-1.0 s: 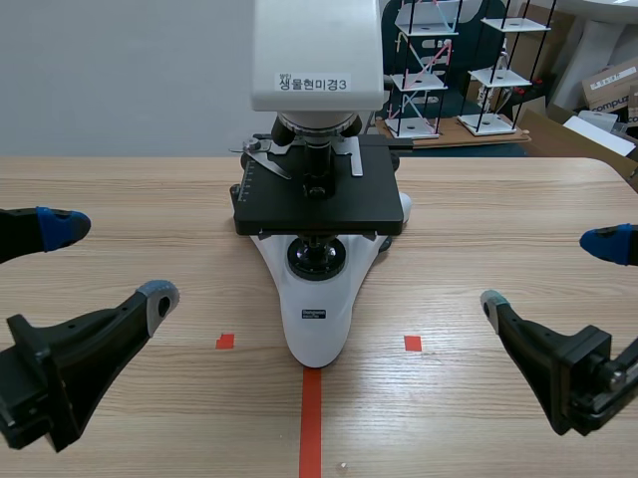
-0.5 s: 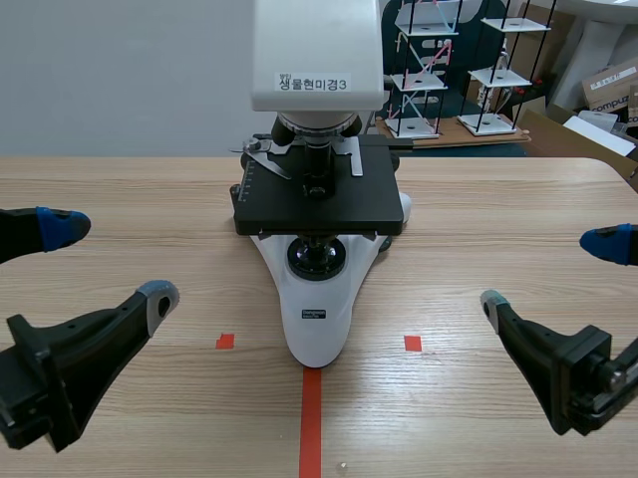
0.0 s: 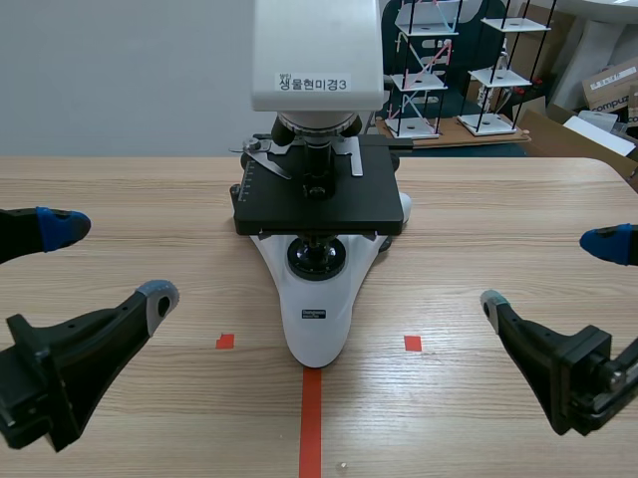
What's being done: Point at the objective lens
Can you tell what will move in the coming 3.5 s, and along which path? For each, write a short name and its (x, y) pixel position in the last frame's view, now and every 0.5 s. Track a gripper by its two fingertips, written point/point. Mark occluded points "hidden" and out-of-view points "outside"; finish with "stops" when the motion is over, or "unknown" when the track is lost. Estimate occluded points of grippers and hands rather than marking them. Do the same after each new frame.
left gripper: (88, 224)/(171, 291) (148, 210)/(161, 221) (190, 188)/(204, 198) (233, 166)/(247, 174) (261, 154)/(274, 161) stops

